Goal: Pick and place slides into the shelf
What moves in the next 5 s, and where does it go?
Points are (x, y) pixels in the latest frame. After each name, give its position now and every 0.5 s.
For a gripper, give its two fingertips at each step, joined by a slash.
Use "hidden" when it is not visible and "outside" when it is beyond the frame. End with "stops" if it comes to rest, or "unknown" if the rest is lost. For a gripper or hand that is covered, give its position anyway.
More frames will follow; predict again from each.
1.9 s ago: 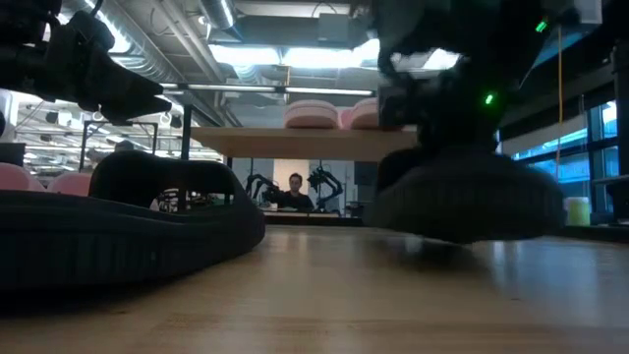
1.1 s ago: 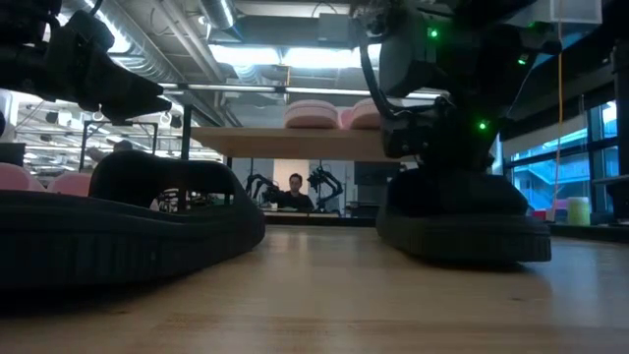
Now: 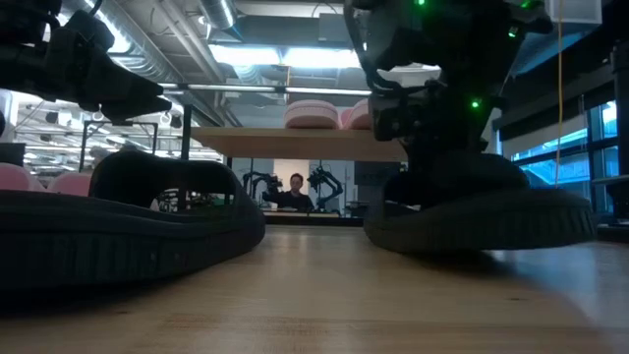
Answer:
black slide sandal: (476, 214) (485, 216) (472, 216) (454, 216) (450, 215) (450, 215) (448, 215) (440, 216) (431, 216) (423, 215) (419, 213)
robot's right gripper: (419, 228)/(409, 205) (429, 228)/(418, 205) (420, 208)/(411, 185) (412, 174)/(406, 155) (416, 152)/(406, 137) (430, 93)/(406, 132) (485, 168)/(448, 211) (470, 252)/(450, 262) (435, 265)/(428, 265) (419, 261)/(418, 260) (431, 226)/(432, 221)

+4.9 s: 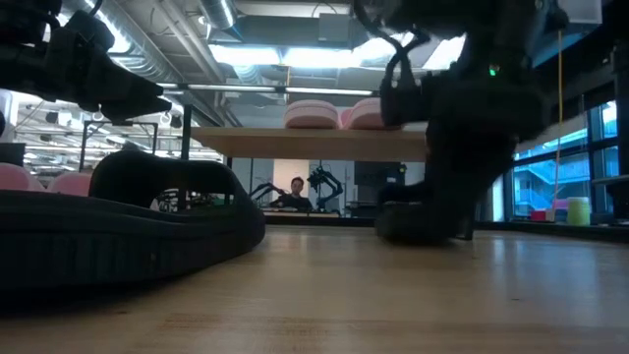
black slide sandal: (126, 224) (126, 224) (126, 224) (126, 224) (126, 224) (126, 224) (126, 224) (126, 224) (126, 224) (177, 213) (257, 181)
robot's right gripper: (430, 238)/(430, 233) (459, 231)/(459, 222) (459, 251)/(462, 240) (444, 245)/(448, 234) (425, 232)/(425, 227) (303, 107)/(307, 119) (248, 17)/(259, 32) (153, 76)/(180, 73) (175, 183)/(195, 153) (208, 182)/(213, 173) (267, 167)/(267, 166)

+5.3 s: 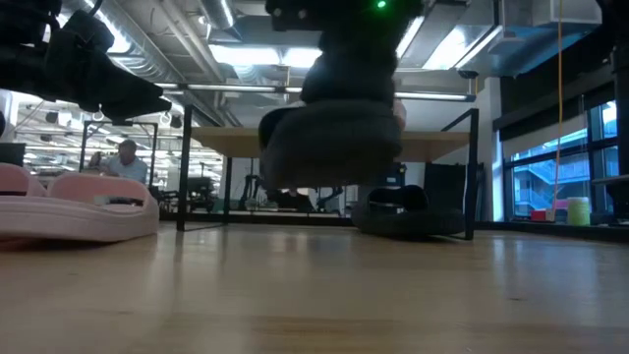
black slide sandal: (329, 145) (355, 177) (361, 204) (350, 210) (350, 212) (350, 213) (350, 214) (349, 214) (347, 214) (345, 214) (338, 213)
robot's right gripper: (323, 126)/(324, 125) (359, 159)/(359, 158) (342, 191)/(343, 190) (352, 191)/(352, 190) (350, 196)/(353, 190) (347, 198)/(353, 187) (335, 174)/(343, 159) (359, 165)/(352, 161) (375, 235)/(364, 230) (351, 235)/(348, 228) (339, 230)/(341, 224)

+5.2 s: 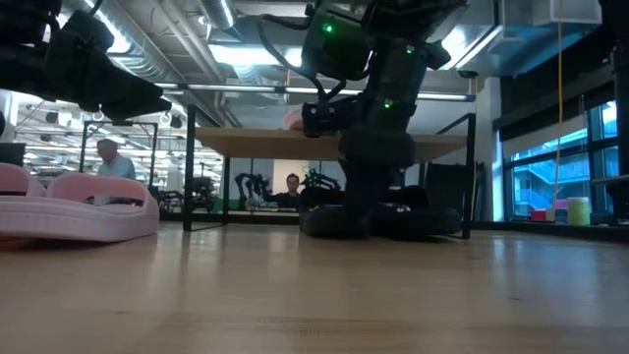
robot's left gripper: (172, 107)/(164, 95) (172, 107)/(164, 95) (172, 107)/(164, 93) (172, 106)/(164, 91) (172, 104)/(165, 89) (165, 67)/(150, 49) (197, 52)/(175, 35) (143, 63)/(130, 45) (112, 118)/(106, 134) (116, 139)/(111, 162) (114, 155)/(110, 175)
robot's right gripper: (341, 230)/(342, 224) (352, 219)/(349, 213) (391, 87)/(391, 85) (461, 115)/(459, 113) (493, 100)/(487, 104) (498, 73)/(490, 83) (497, 67)/(489, 77) (496, 52)/(487, 57) stops

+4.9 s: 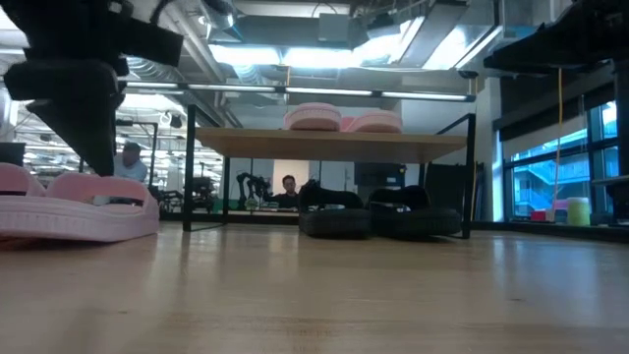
pink slide sandal: (77, 209) (77, 209) (77, 209) (77, 208) (87, 184) (158, 139) (235, 178) (254, 206) (258, 210) stops
robot's left gripper: (113, 154)/(110, 174) (110, 155)/(106, 183) (121, 171)/(115, 199) (103, 187)/(101, 194) (104, 186)/(104, 186) (188, 154)/(188, 154) (248, 186)/(248, 186) (259, 191)/(259, 191) (257, 192)/(258, 199) (260, 169)/(262, 184) (241, 151)/(242, 160)
robot's right gripper: (496, 53)/(487, 58) (495, 49)/(487, 55) (495, 49)/(487, 55) (496, 54)/(488, 60) (496, 55)/(488, 60) (496, 55)/(488, 60) (500, 76)/(491, 79) (502, 85)/(493, 86) stops

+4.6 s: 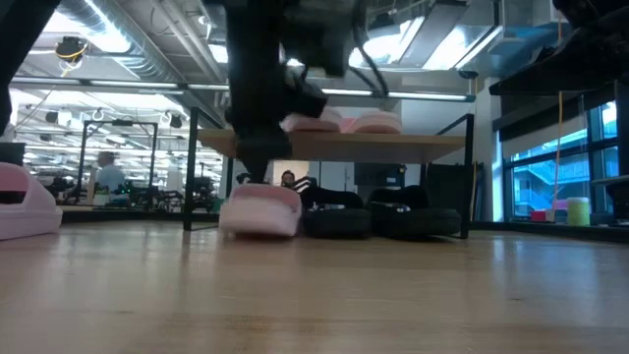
robot's left gripper: (257, 166)/(260, 179) (237, 154)/(237, 159) (253, 186)/(244, 170) (234, 245)/(232, 244) (253, 237)/(256, 240) (254, 237)/(256, 240) (253, 215)/(252, 215) (223, 124)/(218, 113) (159, 119)/(152, 110) (141, 121)/(137, 117) (148, 120)/(145, 116)
robot's right gripper: (502, 85)/(493, 87) (502, 85)/(493, 88) (502, 86)/(493, 90) (504, 91)/(495, 93) (504, 93)/(495, 95) (505, 93)/(495, 95) (505, 93)/(495, 96) (505, 95)/(496, 97) (505, 94)/(496, 98) (492, 90)/(496, 91) (482, 105)/(492, 103)

